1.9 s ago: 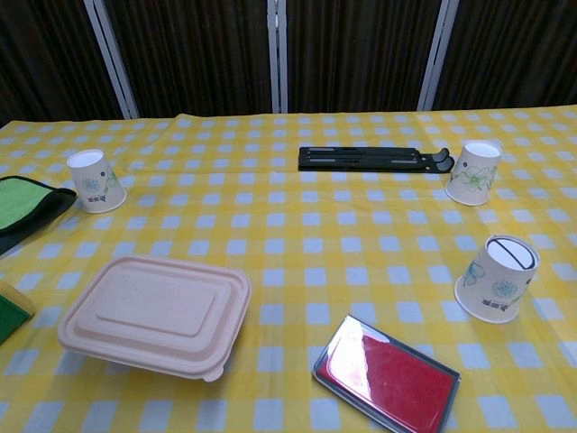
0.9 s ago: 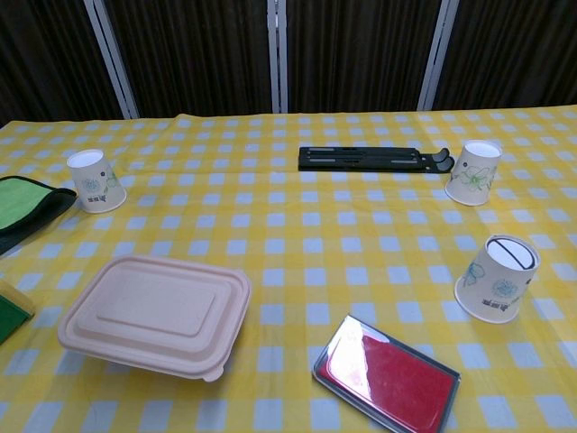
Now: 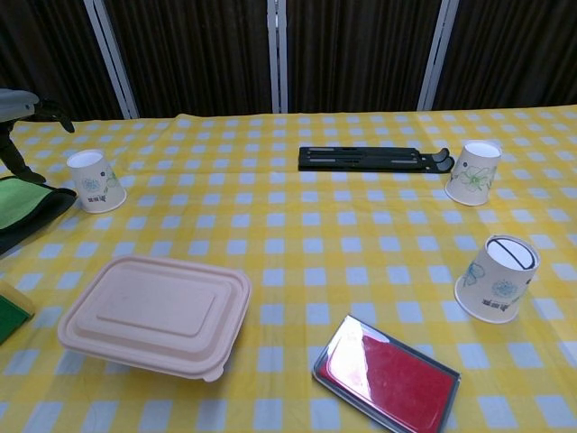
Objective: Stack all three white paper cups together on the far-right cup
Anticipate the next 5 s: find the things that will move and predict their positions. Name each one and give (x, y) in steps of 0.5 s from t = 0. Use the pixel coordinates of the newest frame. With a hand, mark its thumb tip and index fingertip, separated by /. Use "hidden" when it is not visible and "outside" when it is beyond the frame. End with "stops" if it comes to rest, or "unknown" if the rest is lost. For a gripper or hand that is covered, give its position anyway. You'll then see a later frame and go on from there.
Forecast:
white paper cup with blue flower print: (96, 181) (96, 181) (116, 150) (206, 139) (326, 182) (348, 211) stops
left robot hand: (44, 180)/(72, 131) (77, 182)/(98, 150) (96, 149)/(114, 115) (186, 137)/(207, 98) (308, 178)/(334, 140) (309, 194)/(352, 119) (143, 170)/(185, 69) outside outside outside outside
right robot hand: outside outside outside outside outside outside outside outside (405, 223)/(371, 167) (377, 218)/(345, 167) (361, 210)/(333, 168)

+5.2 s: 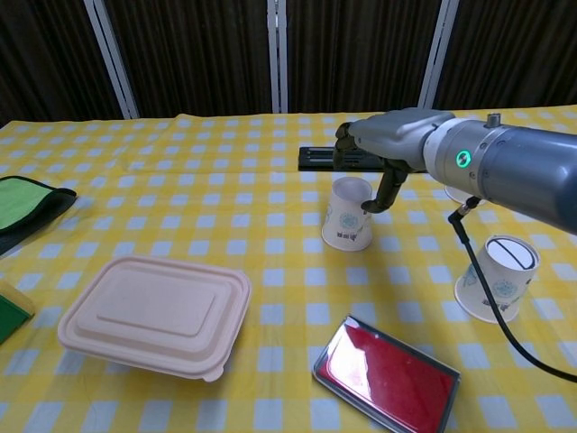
white paper cup with blue flower print: (348, 215) (352, 218) (354, 174) (444, 169) (504, 196) (524, 208) (529, 215) (519, 236) (504, 267) (500, 275) (500, 276)
right robot hand: (362, 207)/(337, 169) (361, 217)/(342, 184) (367, 174)/(345, 137) (462, 167)/(432, 129) (525, 193)/(490, 155) (546, 204)/(508, 167) (553, 210)/(516, 173) (552, 224)/(509, 184) (554, 243)/(503, 201) (549, 259)/(501, 217) (534, 278)/(492, 238)

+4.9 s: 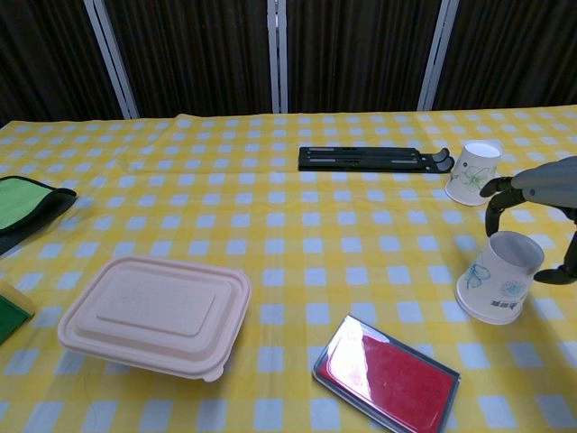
white paper cup with blue flower print: (500, 275) (499, 281) (482, 217) (467, 138) (481, 113) (499, 119) (497, 120) (504, 124) (494, 143) (481, 159) (481, 159)
white paper cup with black-marked base: (497, 281) (497, 284) (480, 222) (465, 142) (480, 116) (498, 123) (495, 123) (502, 127) (492, 146) (479, 162) (479, 162)
right robot hand: (536, 276)/(492, 235) (526, 284)/(489, 247) (508, 222)/(475, 184) (490, 143)/(469, 101) (499, 114)/(481, 78) (517, 120)/(497, 85) (513, 121)/(494, 85) (519, 124)/(502, 89) (518, 147)/(499, 110) (516, 144)/(489, 88) (531, 138)/(499, 72)

